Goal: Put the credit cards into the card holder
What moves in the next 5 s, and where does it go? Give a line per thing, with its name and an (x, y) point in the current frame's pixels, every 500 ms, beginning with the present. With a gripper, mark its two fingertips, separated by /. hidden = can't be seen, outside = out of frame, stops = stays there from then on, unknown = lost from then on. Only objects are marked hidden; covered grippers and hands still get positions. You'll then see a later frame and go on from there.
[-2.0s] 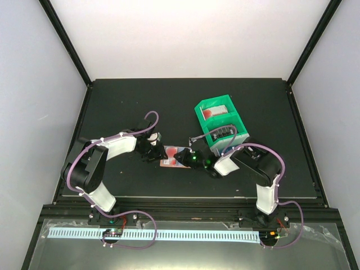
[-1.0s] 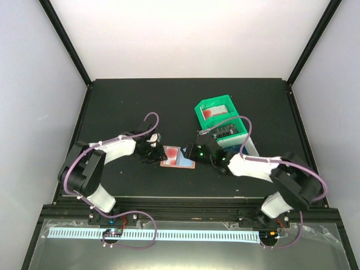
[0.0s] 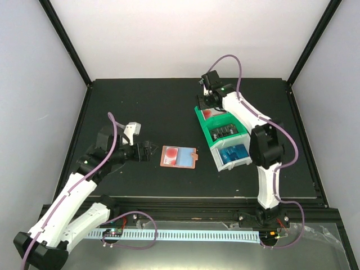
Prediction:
red and white credit card: (214, 112) (214, 112) (214, 112) (214, 112) (214, 112) (214, 112) (213, 112) (208, 110) (200, 118) (199, 132) (198, 136)
left gripper: (156, 146)/(152, 155) (156, 148)/(155, 155) (155, 148)/(154, 155) (155, 148)/(153, 155) (154, 147)/(153, 155) (154, 147)/(153, 155) (154, 147)/(153, 155) (161, 147)/(160, 152) (173, 145)/(173, 147) (184, 147)/(184, 149) (194, 148)/(194, 151)
right gripper: (202, 107)/(207, 109) (200, 114)/(206, 115) (200, 114)/(206, 115) (200, 114)/(206, 115) (200, 114)/(206, 115) (200, 113)/(206, 114) (202, 111)/(206, 113) (203, 107)/(205, 109) (203, 114)/(203, 117) (204, 129)/(204, 131) (203, 132)/(203, 135)

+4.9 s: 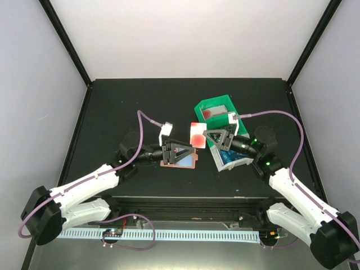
red and white credit card: (198, 136) (199, 138) (200, 140) (194, 144) (178, 152) (170, 157) (173, 152) (175, 154) (176, 156) (177, 157) (178, 158)
left gripper: (193, 148)/(193, 151) (196, 147)/(196, 150) (198, 146)/(198, 149) (192, 148)/(192, 150) (178, 154)/(178, 156) (171, 159)/(171, 161) (173, 153)/(173, 155) (174, 155)/(174, 157) (175, 158)/(175, 159) stops
right gripper: (203, 132)/(203, 134) (204, 134)/(204, 137) (204, 137)/(204, 139) (203, 140)/(203, 143) (197, 150)/(198, 154) (182, 152)/(184, 156) (174, 150)/(177, 153) stops

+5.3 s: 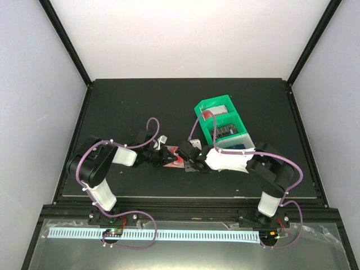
right gripper: (175, 151)/(178, 154) (178, 152)/(181, 155) (182, 151)/(184, 155) (183, 152)/(185, 156) (187, 156)/(188, 162) (187, 156)/(188, 162) (187, 156)/(189, 163) (187, 161)/(187, 167) (188, 160)/(188, 166) (184, 161)/(184, 166) (183, 162)/(184, 167)

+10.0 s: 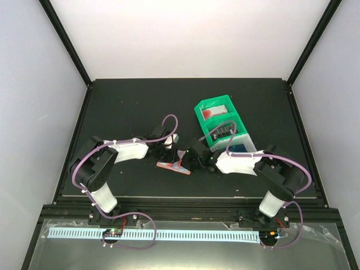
red and white credit card: (182, 161) (179, 155) (176, 154) stops
left gripper: (179, 159)/(177, 161) (174, 156)/(172, 160) (163, 153)/(162, 158) (160, 151)/(159, 157) (161, 149)/(160, 155) stops
right gripper: (181, 163)/(182, 165) (179, 157)/(180, 160) (175, 153)/(177, 157) (182, 149)/(183, 154) (200, 147)/(201, 153) (207, 148)/(208, 154) (209, 151)/(211, 157) (211, 154)/(214, 160) (212, 155)/(215, 160) stops

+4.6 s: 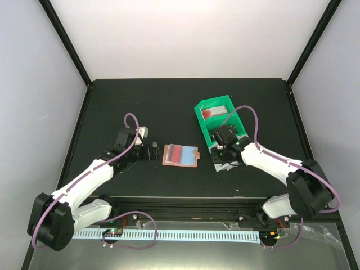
green and white card bins: (225, 133) (225, 133) (224, 133) (224, 134) (223, 134) (223, 134) (223, 134) (222, 135) (221, 135) (219, 136) (216, 137)
right gripper: (214, 156)/(216, 161) (215, 156)/(217, 161) (215, 156)/(217, 162) (215, 157)/(216, 162) (214, 157)/(215, 163) (212, 157)/(214, 163) (211, 157)/(213, 163) (211, 157)/(213, 162) (211, 156)/(213, 162) (210, 157)/(211, 163) (207, 158)/(209, 164)

